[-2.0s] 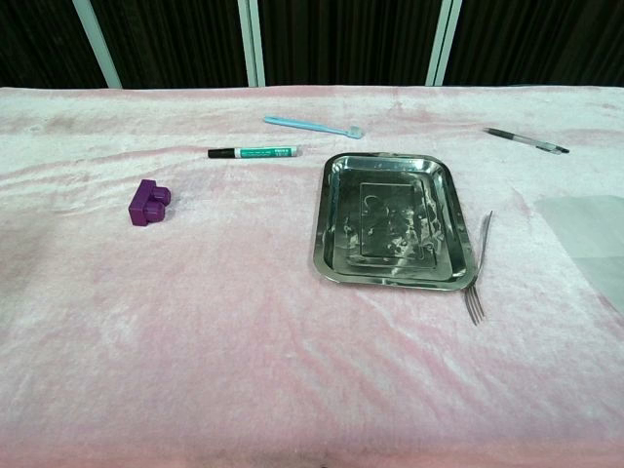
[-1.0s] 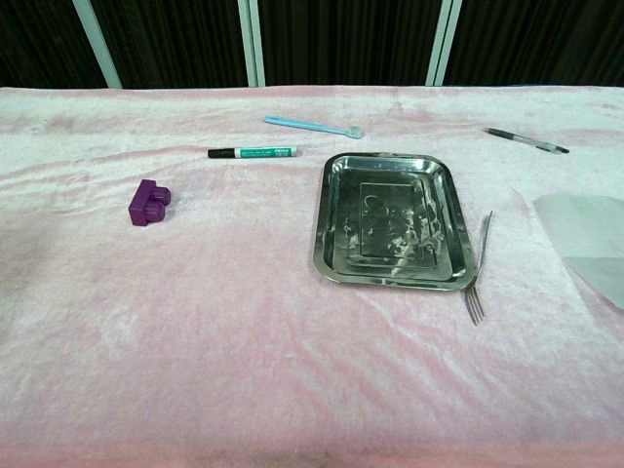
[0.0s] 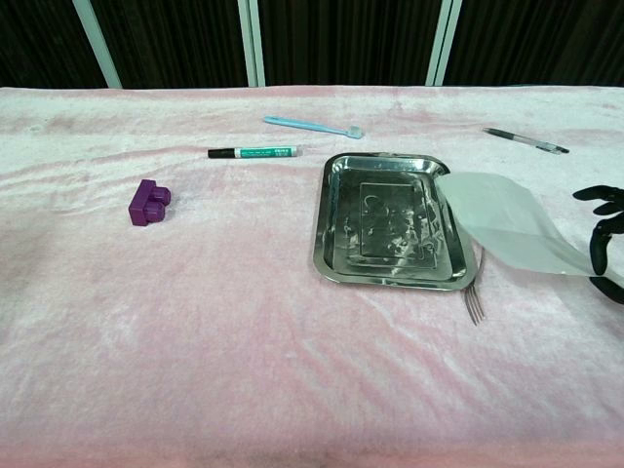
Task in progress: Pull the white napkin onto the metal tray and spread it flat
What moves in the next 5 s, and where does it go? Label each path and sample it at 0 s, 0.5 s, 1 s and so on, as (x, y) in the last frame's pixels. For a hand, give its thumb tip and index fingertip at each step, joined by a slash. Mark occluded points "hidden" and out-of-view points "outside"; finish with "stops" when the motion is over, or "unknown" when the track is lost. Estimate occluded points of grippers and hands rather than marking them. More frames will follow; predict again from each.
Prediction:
white napkin: (514, 226) (480, 230) (445, 228) (418, 226) (396, 219) (397, 214) (408, 215) (407, 213) (407, 210) (405, 208) (402, 212)
five-fingered robot hand: (593, 279)/(599, 272) (556, 277)/(561, 270) (518, 271)/(522, 262) (480, 271)/(484, 263) (448, 266)/(453, 259) (444, 262)/(448, 254) (449, 264)/(454, 256) (446, 264)/(451, 256) (443, 260)/(448, 252) (440, 259)/(445, 252) (437, 266)/(435, 255)

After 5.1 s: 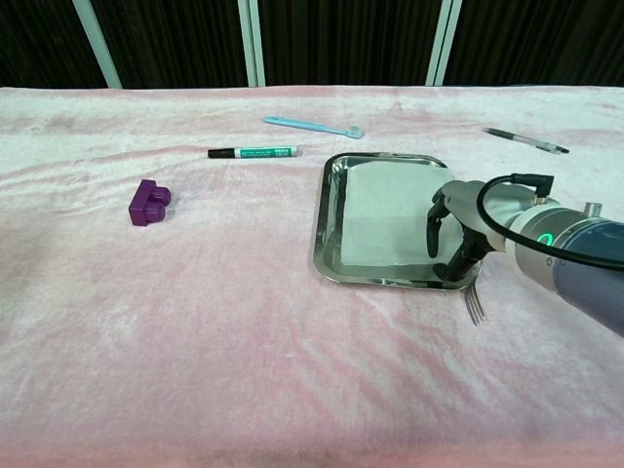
five-fingered robot hand: (436, 268)/(433, 255) (427, 270)/(423, 253) (422, 269)/(416, 245) (426, 272)/(412, 224) (416, 254)/(402, 201) (395, 233)/(384, 188) (389, 243)/(379, 202) (385, 247)/(375, 207) (384, 244)/(373, 203) (387, 245)/(374, 203) (394, 250)/(376, 209)

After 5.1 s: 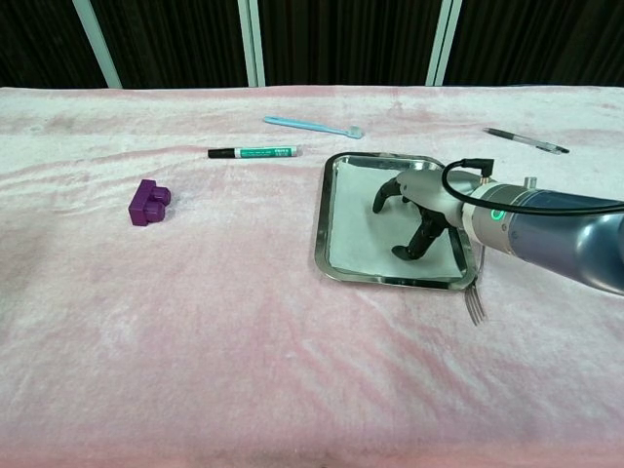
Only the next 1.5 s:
five-fingered robot hand: (395, 251)/(376, 211) (403, 228)/(379, 179) (449, 183)/(413, 107) outside

